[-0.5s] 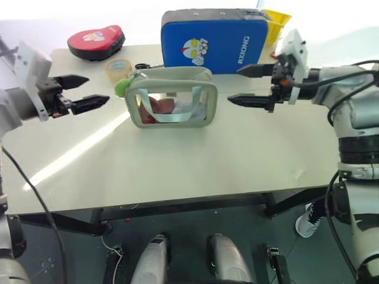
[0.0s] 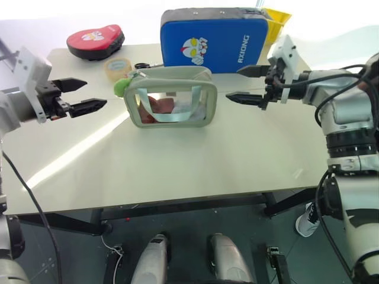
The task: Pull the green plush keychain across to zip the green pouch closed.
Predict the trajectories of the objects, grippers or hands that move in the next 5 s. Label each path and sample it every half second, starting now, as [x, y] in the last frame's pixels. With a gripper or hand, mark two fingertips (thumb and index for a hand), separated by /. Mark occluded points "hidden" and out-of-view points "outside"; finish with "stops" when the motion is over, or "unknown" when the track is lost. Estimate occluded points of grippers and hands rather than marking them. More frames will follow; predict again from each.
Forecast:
green pouch with clear window: [171, 97] [170, 97] [169, 98] [171, 99] [174, 114] [164, 129] [162, 122] [165, 131] [166, 133] [166, 134] [168, 136]
green plush keychain: [123, 88] [122, 88] [121, 88] [121, 87] [123, 101] [104, 120] [107, 110] [109, 130] [108, 134] [110, 135] [111, 137]
left gripper: [88, 83]/[107, 101] [107, 84]/[124, 106] [126, 85]/[142, 110] [112, 80]/[130, 104] [101, 78]/[120, 102] [97, 78]/[116, 102] [97, 78]/[116, 102] [99, 80]/[118, 104] [99, 85]/[117, 108] [97, 85]/[115, 109] [98, 109]/[111, 132]
right gripper: [236, 72]/[225, 95] [215, 76]/[207, 97] [195, 80]/[189, 99] [197, 91]/[192, 98] [203, 107]/[199, 115] [200, 107]/[195, 115] [197, 101]/[194, 113] [198, 106]/[202, 135] [205, 104]/[210, 135] [211, 115]/[208, 121] [213, 124]/[210, 131]
human hand: outside outside [332, 85]/[333, 91] [343, 93]/[345, 99] [335, 85]/[337, 92] [324, 81]/[326, 88] [325, 86]/[328, 93] [327, 86]/[330, 93] [324, 82]/[327, 88] [329, 86]/[331, 92] [326, 86]/[328, 93]

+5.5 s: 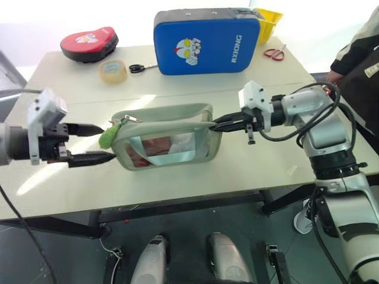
green plush keychain: [109, 136] [109, 130] [124, 110] [136, 108] [139, 109] [140, 109] [137, 104] [140, 102] [162, 84] [201, 79] [237, 125]
left gripper: [105, 131]/[117, 156] [110, 132]/[113, 140] [125, 113]/[127, 118] [131, 101]/[138, 124] [120, 120]/[130, 143] [126, 134]/[128, 138] [123, 130]/[125, 134] [125, 128]/[127, 132] [126, 129]/[128, 132] [127, 130]/[129, 133] [129, 130]/[131, 133]
right gripper: [212, 122]/[208, 128] [211, 122]/[208, 128] [210, 121]/[207, 127] [210, 120]/[207, 127] [210, 120]/[207, 127] [210, 120]/[207, 127] [203, 87]/[208, 121] [136, 78]/[134, 115] [159, 73]/[156, 91] [199, 77]/[197, 83] [232, 122]/[230, 127]

